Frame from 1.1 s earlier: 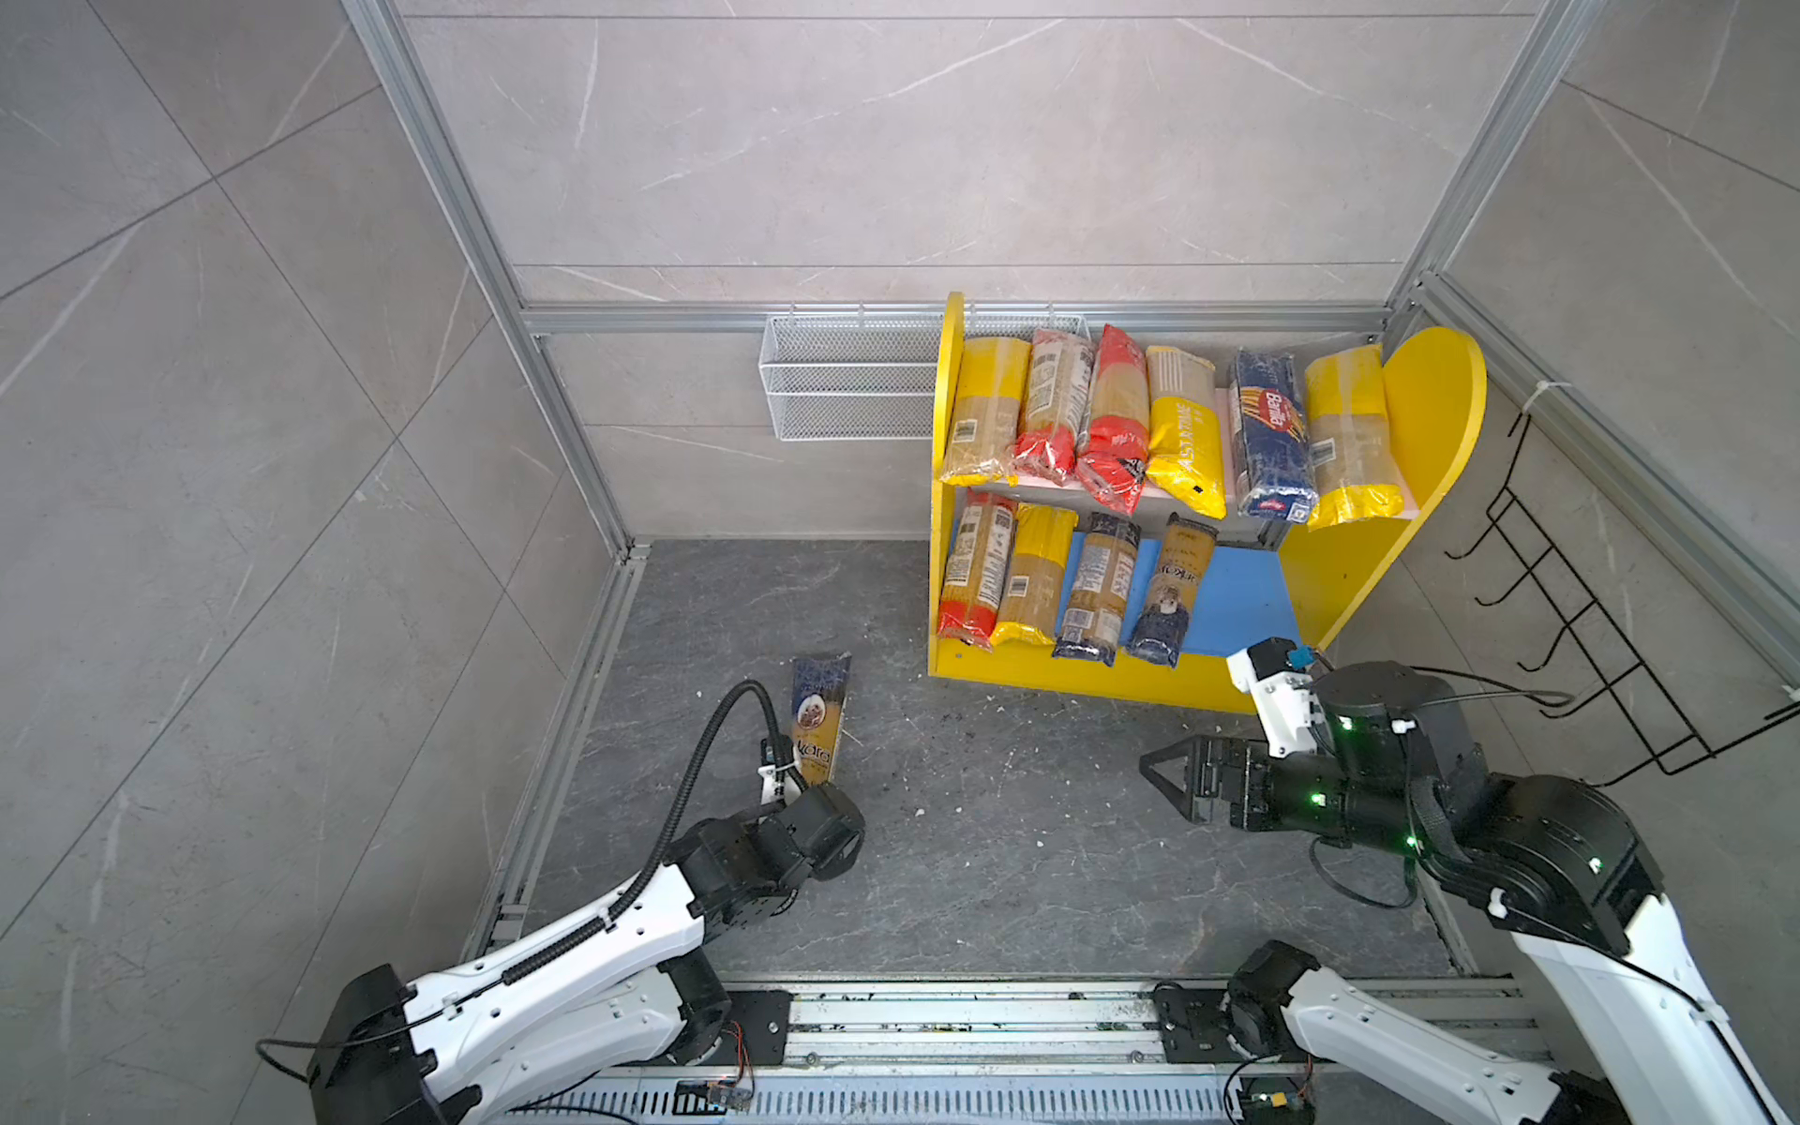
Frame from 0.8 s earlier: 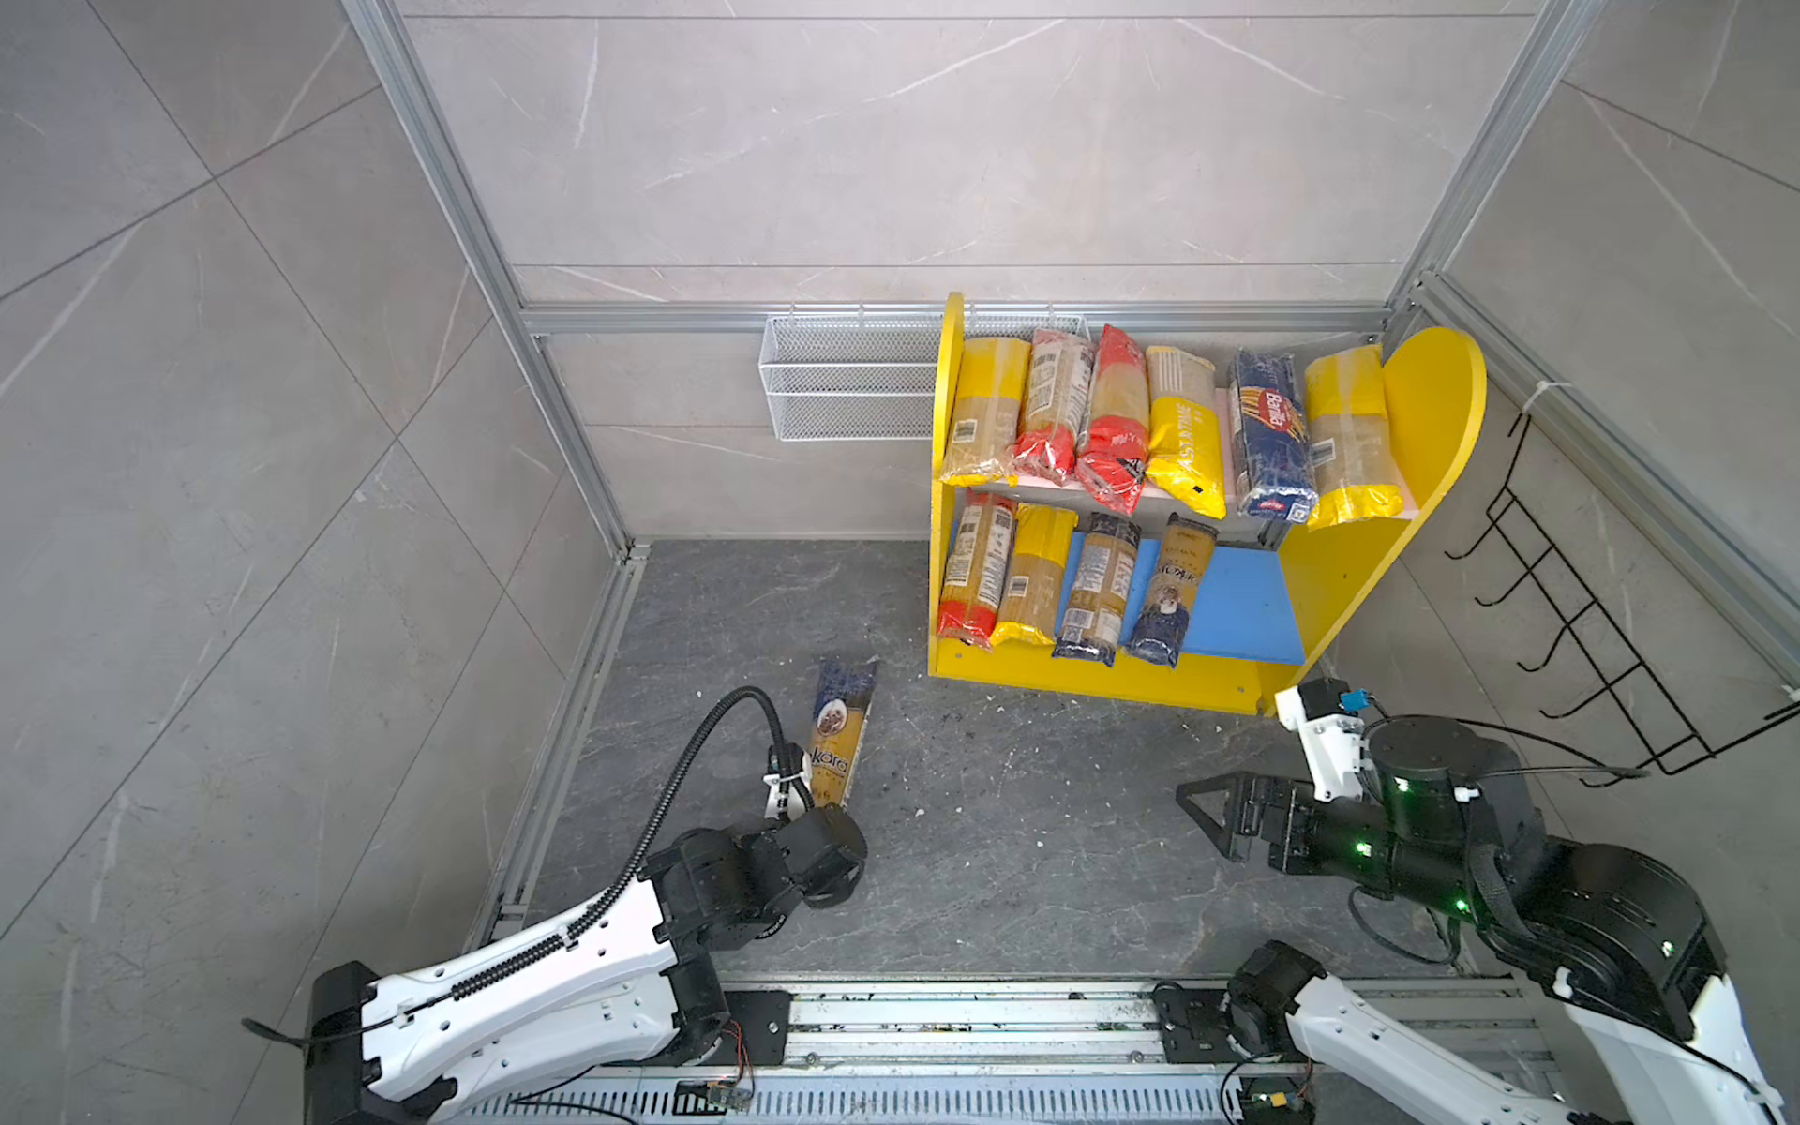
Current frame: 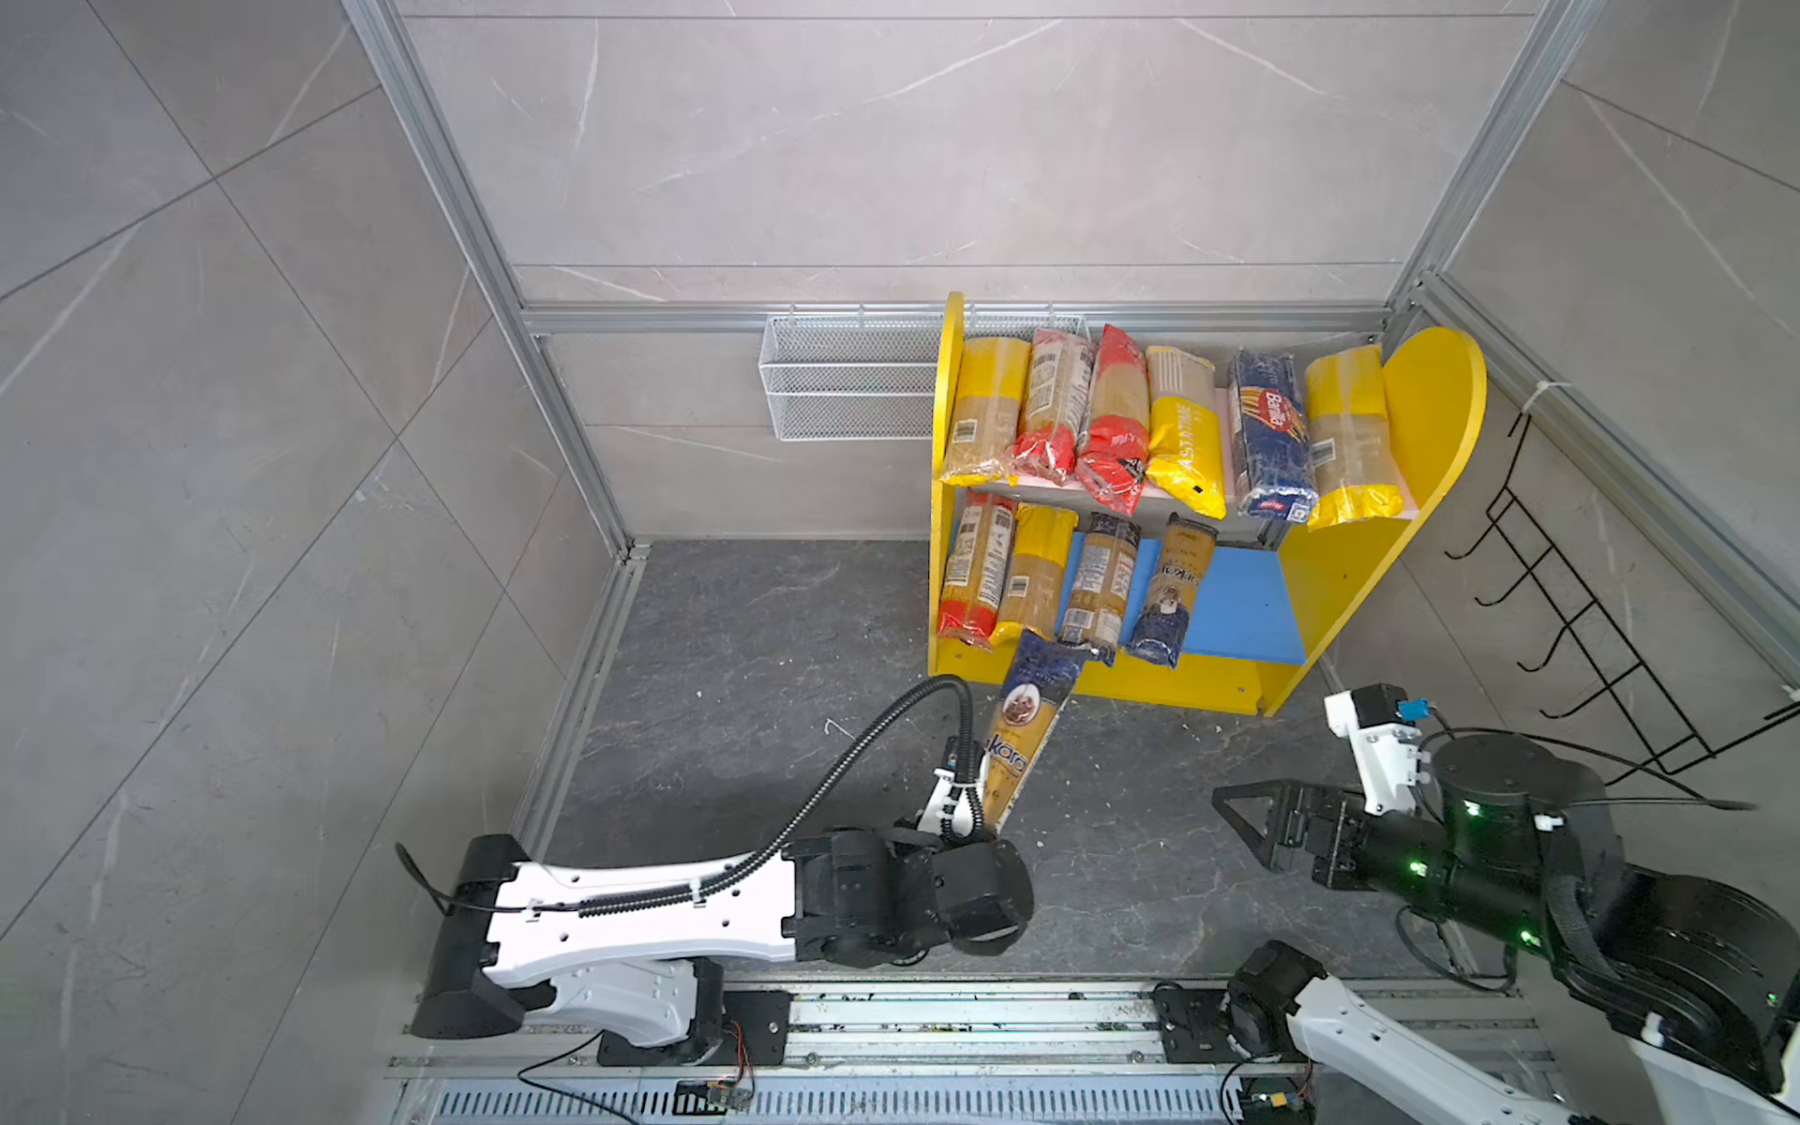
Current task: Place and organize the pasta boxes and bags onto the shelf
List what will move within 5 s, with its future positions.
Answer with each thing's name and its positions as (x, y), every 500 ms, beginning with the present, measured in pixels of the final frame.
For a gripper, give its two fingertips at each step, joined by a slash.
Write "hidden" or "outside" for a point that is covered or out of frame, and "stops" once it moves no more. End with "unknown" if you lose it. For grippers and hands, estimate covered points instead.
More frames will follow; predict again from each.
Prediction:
blue and yellow spaghetti bag: (1021, 734) (1133, 655) (1209, 593) (1221, 589) (1229, 588) stops
robot's left gripper: (962, 825)/(989, 832) (1070, 751)/(1096, 757) (1161, 672)/(1186, 673) (1189, 664)/(1211, 660) (1211, 650)/(1230, 644) (1214, 611)/(1265, 593) (1191, 661)/(1249, 650) (1051, 705)/(1123, 719) (813, 731)/(894, 738) (725, 757)/(810, 748) (715, 735)/(800, 719)
robot's right gripper: (1212, 794)/(1284, 804) (1302, 833)/(1376, 847) (1363, 834)/(1436, 853) (1368, 828)/(1441, 854) (1382, 825)/(1451, 849) (1385, 822)/(1452, 847) (1361, 819)/(1433, 846) (1238, 820)/(1331, 837) (1140, 781)/(1227, 787) (1052, 748)/(1130, 744) (1007, 713)/(1074, 710)

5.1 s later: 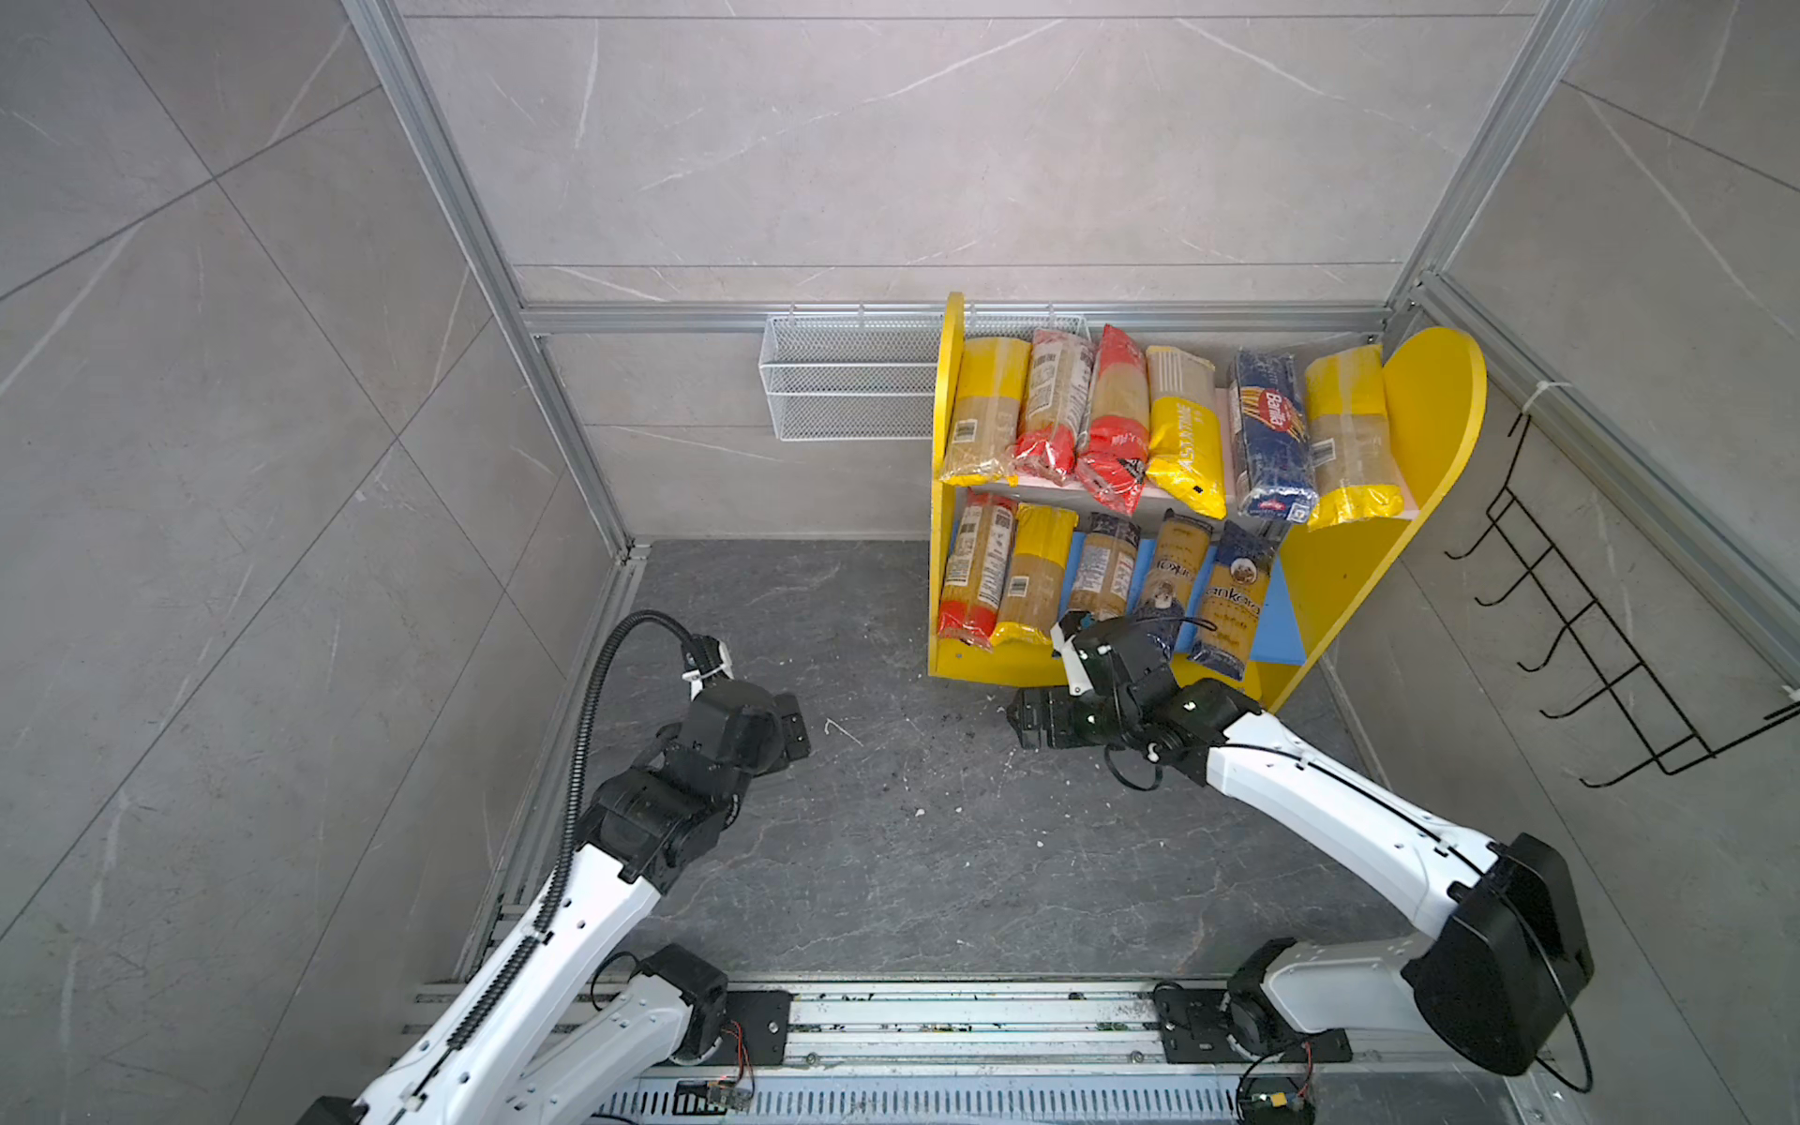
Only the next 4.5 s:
robot's left gripper: (709, 728)/(789, 706) (703, 686)/(779, 674) (684, 707)/(756, 694) stops
robot's right gripper: (1009, 715)/(1076, 710) (1091, 751)/(1165, 748) (1181, 735)/(1268, 751) (1211, 739)/(1293, 770) (1213, 718)/(1287, 751) (1166, 693)/(1235, 708) (1145, 688)/(1211, 694) stops

